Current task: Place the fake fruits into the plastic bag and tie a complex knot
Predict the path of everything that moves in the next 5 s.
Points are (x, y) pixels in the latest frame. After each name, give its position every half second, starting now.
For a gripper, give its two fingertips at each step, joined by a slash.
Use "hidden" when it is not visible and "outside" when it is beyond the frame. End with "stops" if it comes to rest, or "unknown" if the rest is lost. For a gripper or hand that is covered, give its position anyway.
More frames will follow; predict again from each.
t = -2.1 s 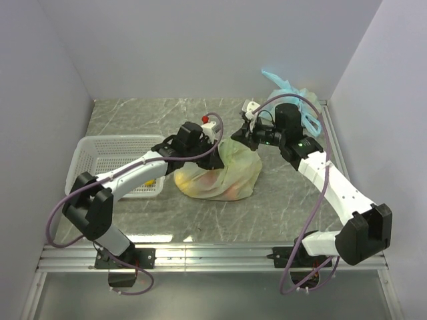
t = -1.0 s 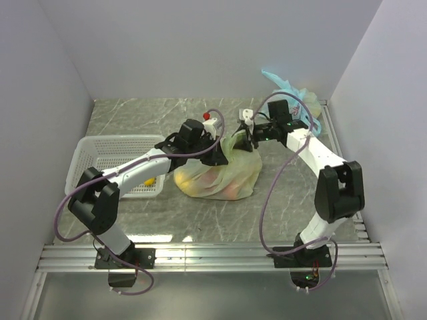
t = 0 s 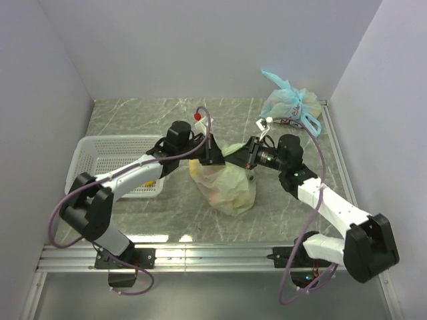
light green plastic bag of fruit: (225, 179) (230, 186) (231, 187) (229, 187) (230, 188) stops
robot's left gripper: (231, 162)/(231, 162) (231, 173)/(231, 173) (231, 174)/(231, 174) (233, 170)/(233, 170) (242, 173)/(242, 173) (242, 175)/(242, 175) (241, 176)/(241, 176) (246, 176)/(246, 176) (250, 176)/(250, 176) stops
robot's right gripper: (224, 157)/(224, 157) (223, 171)/(229, 168) (256, 162)/(263, 158) (236, 180)/(246, 180) (227, 180)/(236, 180) (247, 178)/(253, 175) (237, 176)/(244, 174) (227, 174)/(235, 174) (236, 176)/(246, 173) (248, 178)/(253, 176) (250, 173)/(250, 173)

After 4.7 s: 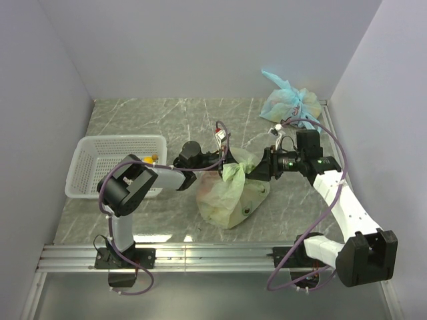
robot's left gripper: (250, 176)/(250, 176) (250, 178)/(250, 177) (248, 176)/(248, 176) (248, 175)/(248, 175) (212, 155)/(217, 157) (224, 171)/(232, 183) (230, 172)/(230, 172) (204, 161)/(204, 161) (194, 168)/(194, 168) (187, 155)/(197, 167) (194, 158)/(198, 176)
robot's right gripper: (248, 176)/(252, 173) (250, 173)/(250, 173) (250, 174)/(250, 174) (249, 174)/(249, 174) (251, 172)/(251, 172) (251, 174)/(251, 174) (254, 173)/(254, 173) (273, 165)/(273, 165) (279, 174)/(279, 174) (272, 183)/(281, 166) (266, 179)/(272, 160)

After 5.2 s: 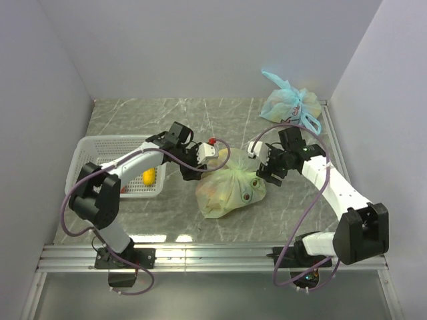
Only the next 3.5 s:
light green plastic bag of fruit: (230, 183) (228, 179) (226, 176) (226, 167) (225, 159) stops
robot's left gripper: (199, 165)/(200, 178) (196, 164)/(196, 164) (189, 153)/(189, 153) (188, 158)/(188, 158) (189, 141)/(189, 141) (173, 140)/(184, 147) (149, 107)/(168, 114) (138, 151)/(160, 154)
robot's right gripper: (267, 181)/(271, 164) (270, 168)/(270, 168) (274, 163)/(274, 163) (274, 168)/(274, 168) (274, 159)/(274, 159) (269, 172)/(277, 164) (273, 150)/(292, 138) (263, 173)/(281, 171)

